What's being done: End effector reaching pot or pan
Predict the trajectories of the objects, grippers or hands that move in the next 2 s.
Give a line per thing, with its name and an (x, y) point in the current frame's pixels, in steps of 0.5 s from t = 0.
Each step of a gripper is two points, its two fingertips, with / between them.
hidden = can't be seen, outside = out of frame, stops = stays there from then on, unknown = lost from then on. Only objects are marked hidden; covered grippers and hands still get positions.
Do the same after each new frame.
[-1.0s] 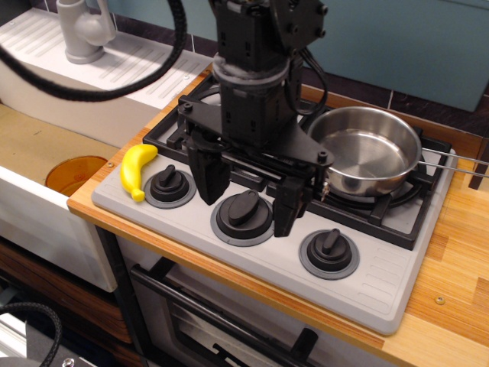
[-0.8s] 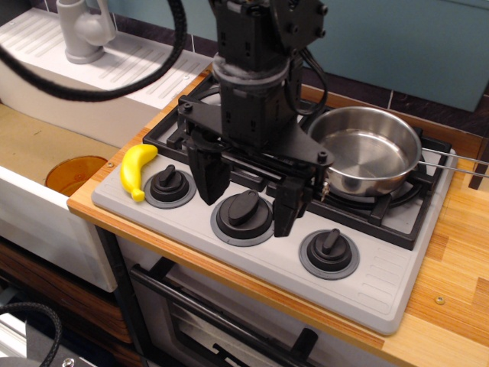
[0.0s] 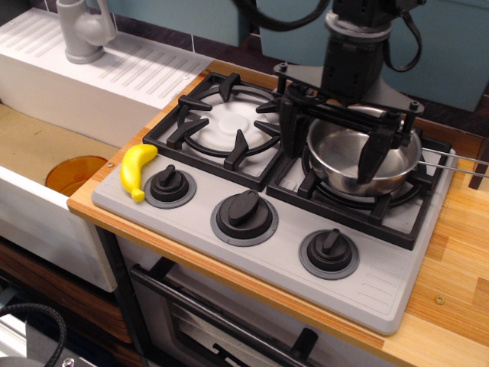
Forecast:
black robot gripper: (292, 158)/(362, 183) (292, 136)/(358, 160) (292, 114)/(350, 135) (285, 131)/(340, 152) (287, 149)/(341, 171)

